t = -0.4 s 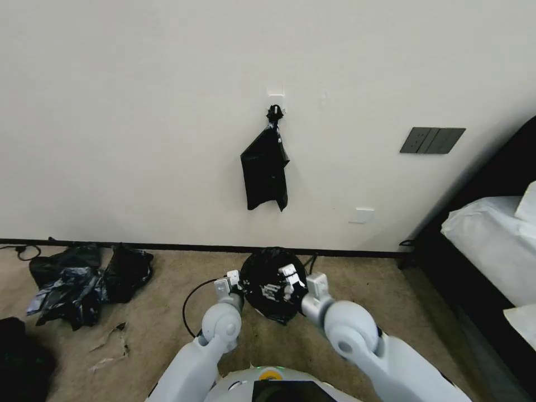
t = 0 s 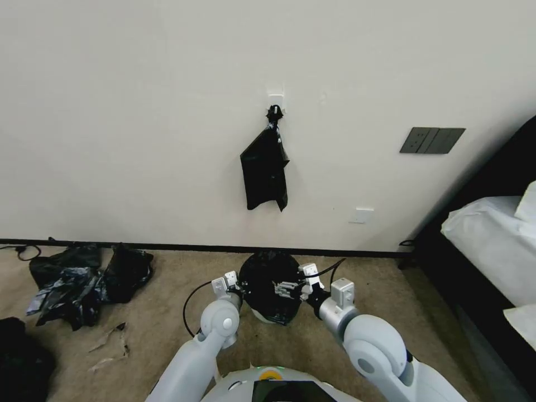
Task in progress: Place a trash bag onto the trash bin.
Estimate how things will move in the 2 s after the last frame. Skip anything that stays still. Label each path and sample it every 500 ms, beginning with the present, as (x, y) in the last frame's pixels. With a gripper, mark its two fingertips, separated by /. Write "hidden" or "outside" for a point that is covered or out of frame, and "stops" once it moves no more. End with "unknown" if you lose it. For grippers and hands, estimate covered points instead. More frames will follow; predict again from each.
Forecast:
robot's left gripper: (244, 282)/(246, 281) (236, 278)/(251, 273) (244, 285)/(265, 277) (207, 258)/(235, 260) (206, 260)/(237, 264)
robot's right gripper: (296, 266)/(270, 275) (300, 268)/(274, 276) (304, 269)/(277, 276) (354, 253)/(323, 255) (363, 272)/(330, 270)

